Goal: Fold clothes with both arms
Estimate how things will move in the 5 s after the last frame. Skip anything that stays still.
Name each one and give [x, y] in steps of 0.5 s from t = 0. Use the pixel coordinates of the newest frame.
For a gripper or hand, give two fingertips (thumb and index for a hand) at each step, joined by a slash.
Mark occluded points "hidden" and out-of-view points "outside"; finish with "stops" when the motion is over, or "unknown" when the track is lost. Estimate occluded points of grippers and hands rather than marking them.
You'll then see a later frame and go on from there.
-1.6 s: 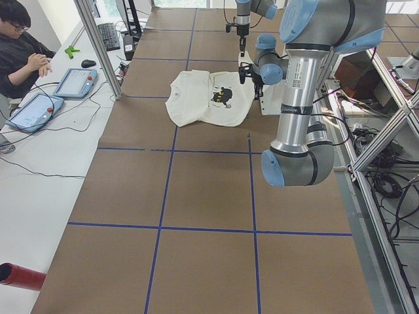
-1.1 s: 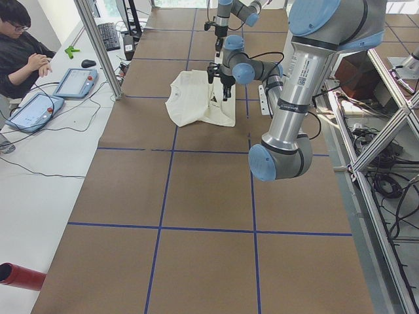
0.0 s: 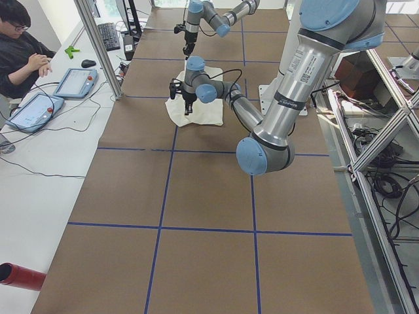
robot's left gripper: [187, 115]/[187, 114] [187, 111]/[187, 110] [197, 100]/[197, 100] [202, 98]/[202, 98] [204, 96]/[204, 96] [226, 88]/[226, 87] [229, 90]/[229, 90] [215, 95]/[215, 95] [194, 100]/[194, 100] [171, 112]/[171, 112] [163, 115]/[163, 115]
robot's right gripper: [188, 61]/[188, 60] [185, 61]/[186, 61] [193, 55]/[193, 55] [197, 46]/[197, 46] [197, 45]/[197, 45] [213, 40]/[213, 40] [211, 45]/[211, 45] [198, 50]/[199, 50] [192, 50]/[193, 50] [186, 55]/[186, 55] [182, 59]/[182, 59]

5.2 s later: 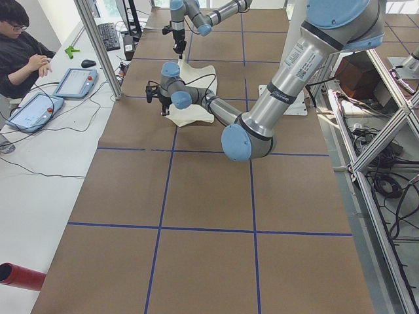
cream T-shirt with black print: [192, 93] [191, 95] [191, 96] [191, 96] [191, 97] [191, 97] [191, 97] [198, 93] [208, 89] [215, 86] [214, 86]
robot's left gripper: [165, 115]/[165, 115] [170, 112]/[170, 112] [175, 114]/[174, 108] [176, 114]/[176, 101] [178, 112]/[177, 98] [178, 112]/[177, 98] [178, 111]/[177, 98] [178, 112]/[177, 99] [178, 113]/[177, 100] [184, 112]/[182, 98] [214, 109]/[210, 97]
robot's right gripper: [182, 59]/[182, 59] [183, 64]/[185, 62] [183, 64]/[189, 59] [199, 64]/[203, 59] [210, 70]/[213, 64] [211, 70]/[211, 68] [210, 68]/[210, 68] [220, 67]/[220, 67] [242, 64]/[242, 64] [247, 63]/[247, 61] [234, 59]/[234, 54]

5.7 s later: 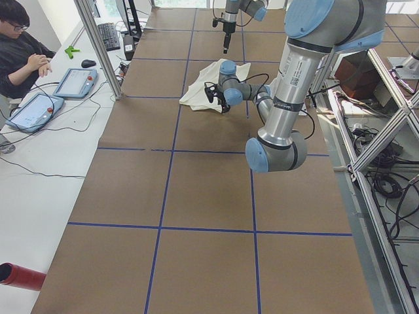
cream T-shirt with black print: [213, 86] [213, 86] [212, 87] [211, 89] [208, 91] [198, 97] [187, 102] stops
robot's left gripper: [223, 113]/[219, 105] [223, 113]/[220, 106] [222, 113]/[220, 109] [221, 111]/[221, 111] [206, 114]/[206, 113] [174, 114]/[174, 113] [149, 112]/[149, 111] [145, 113]/[146, 109] [152, 115]/[155, 103] [169, 111]/[172, 98] [176, 114]/[178, 101]
robot's right gripper: [225, 54]/[227, 50] [224, 54]/[226, 50] [224, 54]/[226, 50] [224, 54]/[225, 50] [223, 54]/[225, 50] [220, 54]/[223, 49] [220, 54]/[222, 50] [217, 58]/[219, 53] [213, 69]/[215, 64] [215, 83]/[215, 76] [225, 94]/[219, 86]

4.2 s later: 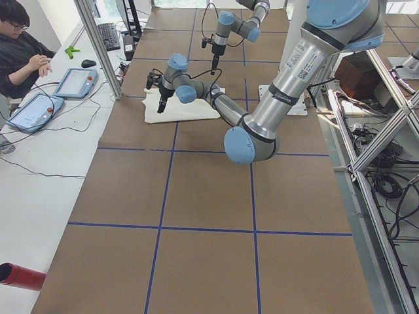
cream T-shirt with black print: [185, 104] [185, 104] [185, 104] [185, 104] [185, 104] [185, 104] [188, 100] [190, 97] stops
robot's left gripper: [159, 113]/[162, 100] [174, 112]/[177, 99] [176, 115]/[179, 101] [177, 116]/[180, 102] [177, 117]/[180, 103] [178, 117]/[180, 103] [178, 117]/[181, 104] [178, 118]/[181, 105] [190, 113]/[191, 99] [221, 108]/[218, 96] [227, 109]/[225, 101]
robot's right gripper: [213, 75]/[214, 70] [220, 89]/[217, 81] [226, 96]/[220, 88] [224, 96]/[220, 91] [221, 94]/[221, 94] [217, 89]/[217, 89] [222, 73]/[222, 73] [226, 70]/[225, 68] [216, 68]/[215, 62] stops

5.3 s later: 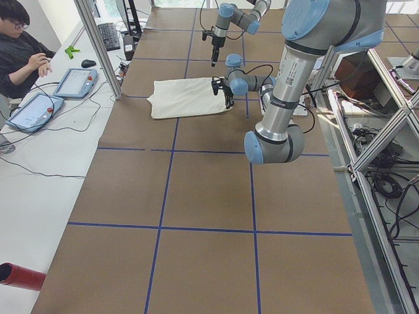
robot's right gripper: [213, 67]/[213, 61] [213, 67]/[213, 61] [213, 67]/[213, 61] [213, 67]/[213, 61] [213, 68]/[214, 62] [218, 77]/[222, 71] [218, 86]/[225, 80] [222, 90]/[230, 83] [224, 92]/[231, 85] stops

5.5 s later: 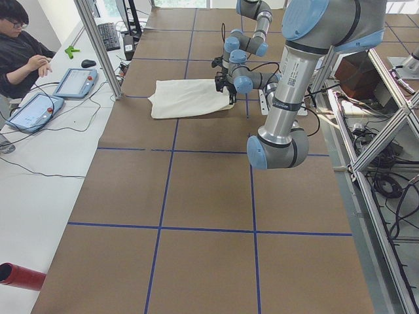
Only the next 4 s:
cream T-shirt with black print: [191, 98] [191, 98] [191, 98] [191, 98] [192, 98] [192, 98] [192, 98] [195, 97] [206, 96]
human hand on the left: [46, 57]/[51, 60] [36, 71]/[35, 77] [31, 79]/[29, 85] [28, 86]/[24, 93] [24, 93]/[19, 101] [44, 60]/[44, 65] [59, 48]/[63, 53] [72, 44]/[77, 49] [77, 47]/[82, 51]
human hand on the right: [47, 65]/[52, 71] [41, 64]/[45, 68] [43, 61]/[48, 64] [46, 59]/[52, 59] [49, 57]/[55, 54] [63, 45]/[70, 42] [70, 45]/[76, 45] [73, 46]/[78, 49] [71, 46]/[77, 48]
robot's left gripper: [231, 104]/[231, 104] [231, 104]/[231, 104] [231, 104]/[231, 104] [231, 103]/[231, 103] [231, 103]/[231, 102] [231, 102]/[231, 102] [231, 101]/[231, 101] [232, 98]/[232, 98] [244, 94]/[244, 94]
robot's right gripper: [222, 92]/[230, 85] [224, 93]/[232, 86] [226, 94]/[234, 87] [227, 94]/[234, 87] [226, 94]/[233, 88] [226, 92]/[229, 90] [227, 89]/[227, 89] [230, 85]/[230, 85] [244, 83]/[244, 82]

